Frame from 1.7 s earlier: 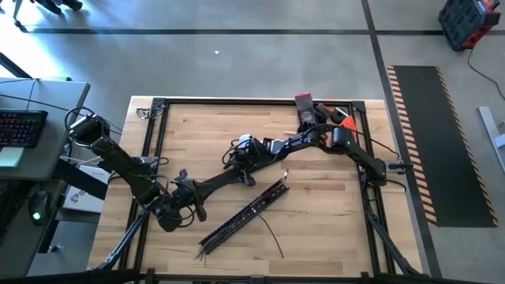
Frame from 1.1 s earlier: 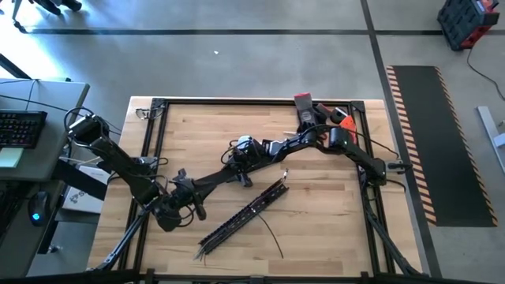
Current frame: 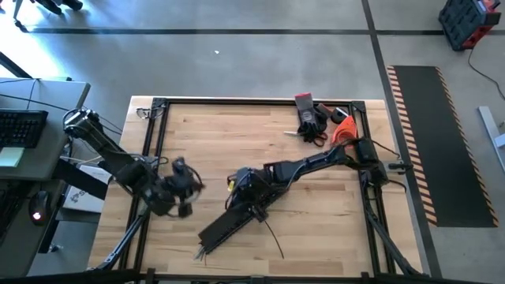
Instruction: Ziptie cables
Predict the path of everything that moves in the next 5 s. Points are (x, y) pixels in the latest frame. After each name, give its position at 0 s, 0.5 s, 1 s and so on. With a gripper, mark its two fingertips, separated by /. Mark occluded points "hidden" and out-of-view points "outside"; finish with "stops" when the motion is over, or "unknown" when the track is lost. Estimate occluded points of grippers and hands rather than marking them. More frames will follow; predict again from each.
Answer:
black duct cover: (245, 210) (244, 214) (243, 218) (244, 219) (245, 219) (246, 220) stops
robot's left gripper: (206, 184)/(206, 184) (203, 228)/(203, 228) (206, 244)/(206, 244) (209, 245)/(209, 245) (211, 247)/(211, 247) (212, 248)/(212, 248) (213, 251)/(213, 251) stops
robot's right gripper: (237, 219)/(229, 209) (235, 228)/(228, 218) (233, 229)/(226, 220) (235, 230)/(228, 220) (238, 230)/(231, 220) (238, 232)/(231, 222) (238, 232)/(231, 222) (240, 232)/(233, 222) (238, 233)/(231, 223) (241, 235)/(233, 225) (244, 235)/(236, 226)

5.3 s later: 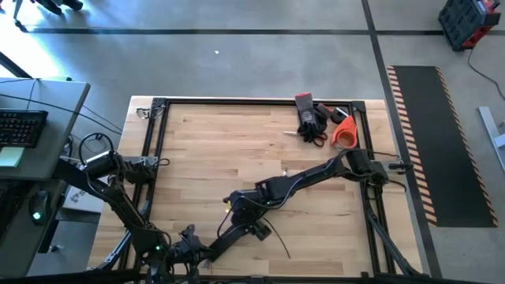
black duct cover: (249, 222) (249, 222) (248, 222) (248, 222) (248, 222) (248, 221) (247, 220) (247, 219) (245, 215) (244, 206) (243, 207)
robot's right gripper: (243, 235)/(235, 226) (242, 236)/(234, 226) (241, 236)/(234, 226) (238, 237)/(231, 227) (239, 234)/(232, 225) (239, 233)/(232, 223) (242, 232)/(234, 223) (242, 233)/(234, 223) (240, 233)/(233, 223) (236, 220)/(229, 210) (230, 223)/(223, 212)

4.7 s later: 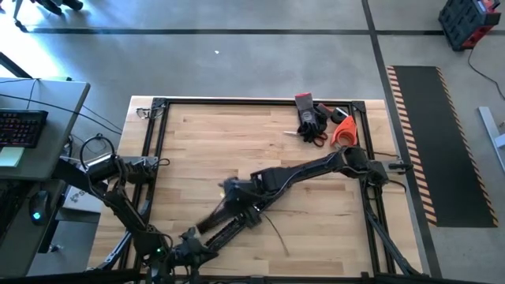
black duct cover: (243, 202) (244, 210) (244, 218) (247, 220) (246, 219) stops
robot's left gripper: (218, 255)/(218, 255) (210, 253)/(210, 253) (219, 248)/(219, 248) (218, 244)/(218, 244) (223, 244)/(223, 244) stops
robot's right gripper: (235, 218)/(229, 207) (235, 227)/(229, 217) (240, 232)/(234, 222) (241, 234)/(234, 224) (242, 232)/(235, 222) stops

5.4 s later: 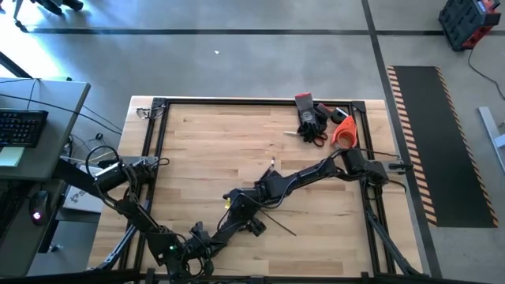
black duct cover: (242, 215) (243, 215) (244, 214) (245, 213) (247, 211) (247, 211) (247, 214) (247, 216) (249, 216) (250, 214) (252, 211)
black zip tie: (274, 220) (274, 220) (274, 220) (275, 219) (278, 215) (278, 216) (278, 215) (278, 213) (280, 211) (281, 207) (280, 203)
robot's left gripper: (226, 244)/(226, 244) (223, 251)/(223, 251) (220, 250)/(220, 250) (221, 214)/(221, 214) (220, 210)/(220, 210) (225, 213)/(225, 213) (231, 214)/(231, 214) (237, 220)/(237, 220) stops
robot's right gripper: (238, 230)/(229, 217) (245, 223)/(235, 211) (256, 208)/(247, 196) (263, 200)/(255, 189) (263, 198)/(254, 186) (271, 199)/(259, 188) (269, 193)/(261, 185) (268, 191)/(259, 184) (266, 193)/(259, 186) (270, 191)/(259, 181) (266, 186)/(256, 176)

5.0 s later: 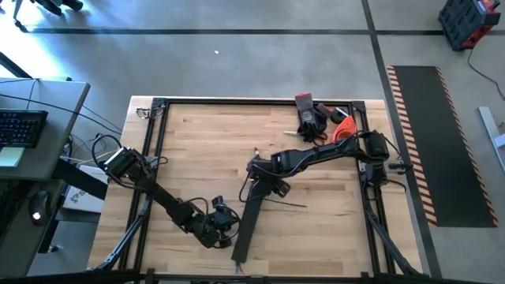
black duct cover: (252, 211) (252, 208) (249, 208) (260, 205) (275, 200) (284, 198) (284, 200) (282, 199) (282, 199) (283, 199) (287, 200)
black slotted duct with cables: (250, 210) (251, 208) (249, 208) (260, 205) (274, 201) (282, 200) stops
black zip tie: (280, 203) (279, 200) (277, 199) (277, 190) (278, 179) (278, 173) (276, 174) (275, 174) (275, 174) (276, 174) (281, 174)
robot's left gripper: (241, 220)/(241, 220) (240, 215)/(240, 215) (236, 182)/(236, 182) (247, 180)/(247, 180) (250, 183)/(250, 183) (253, 184)/(253, 184) (252, 192)/(252, 192) (224, 185)/(224, 186) (225, 178)/(231, 184) (231, 179)/(237, 183) (242, 182)/(246, 185)
robot's right gripper: (266, 186)/(256, 176) (274, 168)/(269, 155) (269, 169)/(270, 158) (259, 170)/(260, 162) (255, 173)/(256, 165) (253, 173)/(254, 166) (254, 177)/(254, 169) (276, 183)/(276, 174) (289, 205)/(289, 196) (290, 209)/(290, 200) (290, 210)/(290, 200)

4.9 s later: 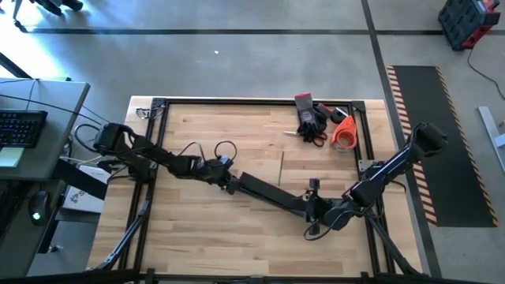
black duct cover: (286, 200) (289, 200) (295, 196) (295, 196) (294, 196) (294, 196) (293, 196) (294, 197) (298, 194) (299, 191) (291, 192)
black zip tie: (280, 174) (284, 175) (290, 173) (290, 173) (288, 175) (287, 175) (287, 170) (286, 170) (286, 170) (285, 165) (280, 169)
robot's left gripper: (241, 181)/(245, 185) (246, 181)/(247, 183) (250, 184)/(250, 184) (250, 185)/(250, 185) (250, 187)/(250, 187) (249, 191)/(249, 191) (249, 199)/(249, 199) (249, 201)/(249, 201) (252, 196)/(252, 196) (253, 193)/(253, 193) (253, 188)/(253, 188)
robot's right gripper: (290, 210)/(290, 200) (289, 210)/(290, 201) (293, 216)/(292, 200) (300, 207)/(299, 188) (301, 209)/(298, 191) (300, 206)/(300, 189) (300, 203)/(300, 192) (298, 203)/(298, 191) (292, 203)/(292, 187) (288, 200)/(288, 184) (284, 200)/(284, 182)

